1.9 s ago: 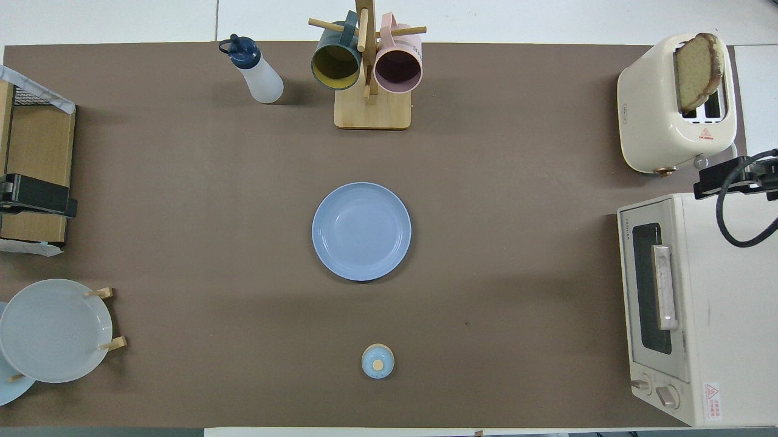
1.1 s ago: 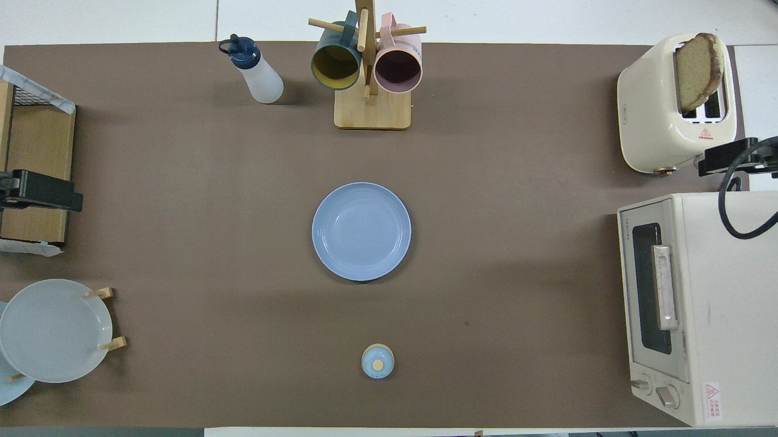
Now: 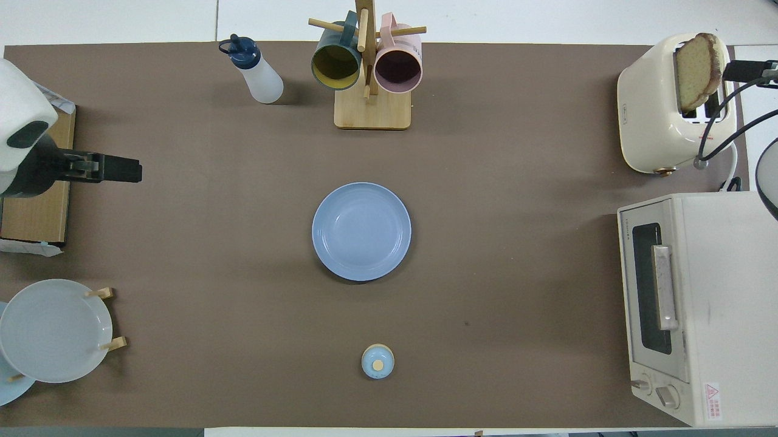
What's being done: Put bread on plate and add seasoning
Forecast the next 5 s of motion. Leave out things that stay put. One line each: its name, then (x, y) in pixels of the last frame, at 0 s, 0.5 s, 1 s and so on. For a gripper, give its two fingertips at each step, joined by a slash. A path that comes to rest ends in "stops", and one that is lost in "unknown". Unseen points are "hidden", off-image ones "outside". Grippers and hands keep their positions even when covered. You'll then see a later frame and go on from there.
slice of bread: (695, 74) (695, 74) (695, 74) (698, 75) (697, 88) (631, 123) (482, 181) (381, 195) (342, 218) (353, 226) (369, 231)
robot's left gripper: (131, 170)/(64, 166) (196, 154)/(140, 149) (261, 141)/(216, 136) (268, 119)/(225, 118) (282, 98)/(239, 99) (280, 91)/(237, 93) (282, 83)/(239, 84) (281, 78)/(239, 81) (274, 68)/(232, 72) (278, 67)/(236, 71) (268, 65)/(244, 68)
robot's right gripper: outside/(732, 67) (766, 64)/(717, 59) (731, 63)/(689, 57) (711, 65)/(704, 65) (738, 60)/(733, 61) (647, 102)/(642, 103) (498, 160)/(493, 160) (388, 180)/(384, 179) (347, 207)/(343, 206) (360, 219)/(356, 218) (392, 222)/(388, 222)

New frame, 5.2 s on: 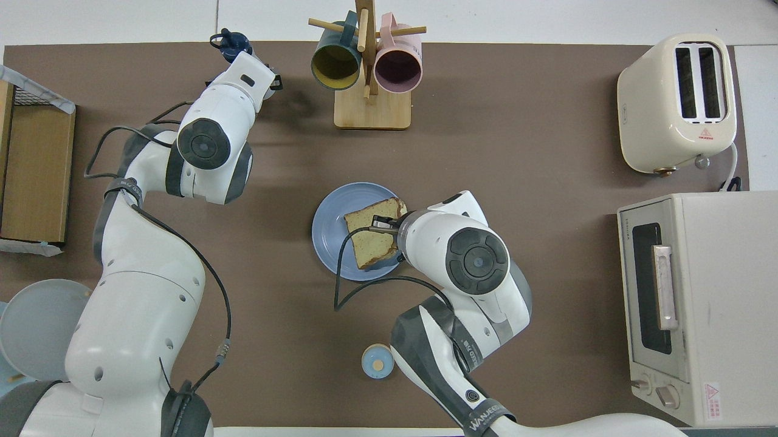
seasoning bottle with blue cap: (248, 66) (235, 56) (216, 55) (184, 93) (193, 199) (219, 259) (232, 280) (237, 284) stops
robot's left gripper: (264, 65)/(240, 67) (249, 56)/(228, 59) (231, 60)/(207, 57) (200, 112)/(175, 99) (198, 228)/(182, 203) (220, 289)/(212, 260) (234, 304)/(228, 275) (240, 306)/(234, 276) stops
robot's right gripper: (397, 225)/(394, 224) (413, 224)/(389, 218) (438, 211)/(394, 197) (433, 211)/(386, 203) (430, 223)/(379, 211) (414, 251)/(356, 229) (310, 303)/(253, 283) (305, 285)/(264, 272) (293, 285)/(262, 275) (289, 283)/(262, 275) (279, 280)/(266, 277)

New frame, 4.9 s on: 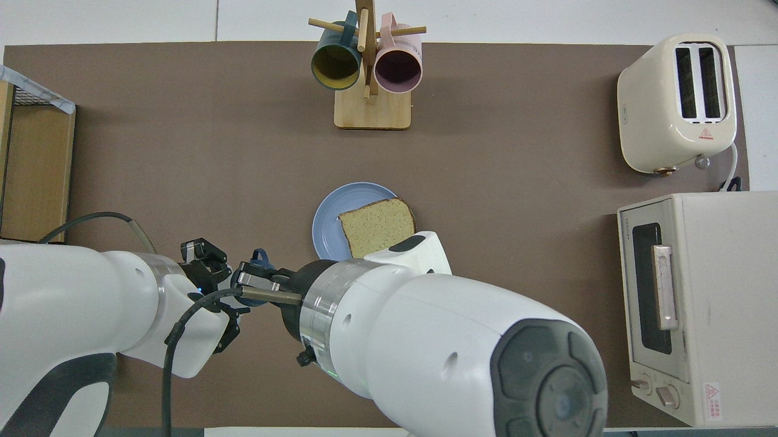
seasoning bottle with blue cap: (237, 284) (237, 284) (239, 283) (240, 284) (250, 277) (271, 262) (298, 246) (295, 236) (290, 222) (294, 219) (301, 213)
robot's left gripper: (240, 306)/(235, 277) (240, 305)/(234, 275) (238, 302)/(232, 272) (241, 306)/(235, 276) (241, 305)/(235, 276) (246, 285)/(240, 258) (265, 265)/(261, 240) (284, 246)/(283, 222) (267, 229)/(267, 204) (269, 221)/(274, 197) (298, 223)/(306, 200)
robot's right gripper: (283, 282)/(264, 277) (274, 277)/(265, 274) (263, 242)/(260, 240) (282, 228)/(261, 210) (438, 211)/(384, 178) (629, 209)/(566, 196) (738, 223)/(670, 209) (777, 220)/(710, 207) outside/(729, 209) outside/(720, 207) outside/(720, 207)

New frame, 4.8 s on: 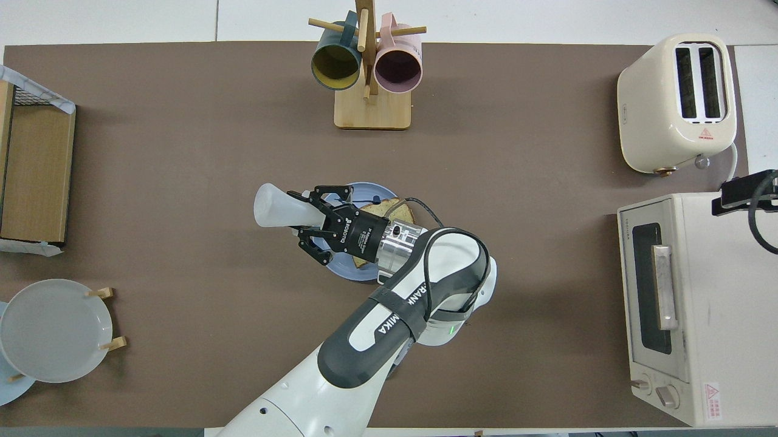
seasoning bottle with blue cap: (303, 216) (299, 209) (300, 205) (316, 216) (314, 218) (311, 218) (303, 221) (252, 155) (217, 91) (222, 72) (233, 72)
robot's left gripper: (279, 216)/(285, 192) (299, 222)/(308, 199) (264, 196)/(272, 173) (309, 219)/(319, 198) (291, 214)/(300, 192) (283, 210)/(292, 189) (298, 227)/(297, 203) (245, 171)/(223, 149) (224, 97)/(199, 85) (234, 75)/(211, 69) (249, 72)/(228, 67)

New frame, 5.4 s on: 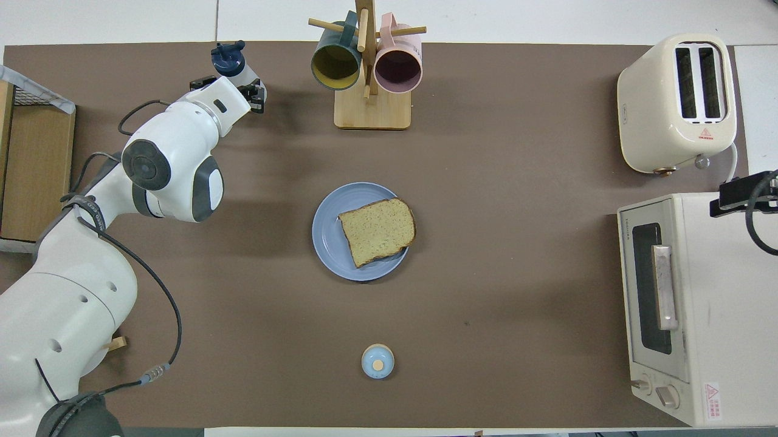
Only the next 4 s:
robot's left gripper: (253, 79)/(232, 74) (252, 83)/(231, 78) (256, 97)/(215, 90) (255, 125)/(213, 117) (267, 149)/(217, 141) (194, 142)/(130, 135) (155, 150)/(86, 145) (83, 205)/(12, 203) (103, 206)/(37, 203)

